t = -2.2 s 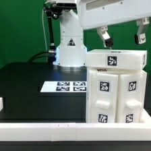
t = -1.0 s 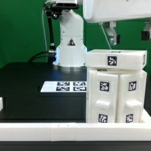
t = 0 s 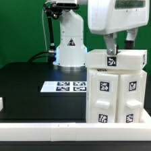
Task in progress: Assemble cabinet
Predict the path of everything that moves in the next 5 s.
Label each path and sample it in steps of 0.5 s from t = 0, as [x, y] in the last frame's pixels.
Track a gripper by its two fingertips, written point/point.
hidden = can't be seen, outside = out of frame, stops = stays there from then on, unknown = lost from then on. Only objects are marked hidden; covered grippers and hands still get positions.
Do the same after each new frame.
white cabinet top: [116, 59] [117, 59] [118, 59] [118, 60] [119, 60] [116, 61] [117, 61] [119, 61] [119, 62] stops
gripper: [114, 54]/[128, 49] [110, 58]/[125, 53] [111, 59]/[124, 55] [107, 59]/[127, 56] [104, 58]/[130, 57] [104, 59]/[128, 58] [106, 59]/[126, 58] [112, 59]/[118, 60] [119, 58]/[111, 61] [120, 58]/[111, 62] [122, 47]/[122, 49]

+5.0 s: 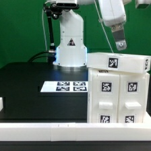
gripper: [122, 47]/[122, 49] [118, 45]/[136, 46] [116, 47]/[146, 47] [113, 49]/[143, 45] [116, 51]/[138, 46] [115, 56]/[128, 53] [110, 61]/[125, 56] [109, 60]/[127, 57] [106, 59]/[132, 58] [105, 59]/[132, 59] [110, 58]/[129, 60]

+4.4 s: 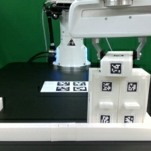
white cabinet top: [117, 64] [118, 64] [120, 64] [120, 64] [118, 64] stops
gripper: [105, 59]/[132, 59] [109, 58]/[130, 59] [113, 58]/[126, 60] [121, 58]/[119, 62] [122, 52]/[124, 57] [119, 48]/[132, 51] [113, 50]/[142, 50] [109, 51]/[141, 50] [112, 53]/[136, 50] [115, 54]/[125, 50] [116, 61]/[121, 55]

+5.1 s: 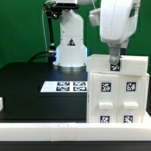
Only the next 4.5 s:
white cabinet top: [117, 65] [118, 65] [118, 65] [119, 65] [114, 65] stops
white cabinet body with doors: [117, 99] [117, 99] [116, 98] [115, 98] [114, 98] stops
gripper: [115, 63]/[121, 56] [114, 63]/[119, 58] [107, 62]/[123, 58] [104, 60]/[128, 59] [103, 60]/[129, 60] [105, 59]/[128, 61] [110, 59]/[123, 62] [117, 58]/[120, 62] [120, 58]/[118, 62] [123, 55]/[122, 60]

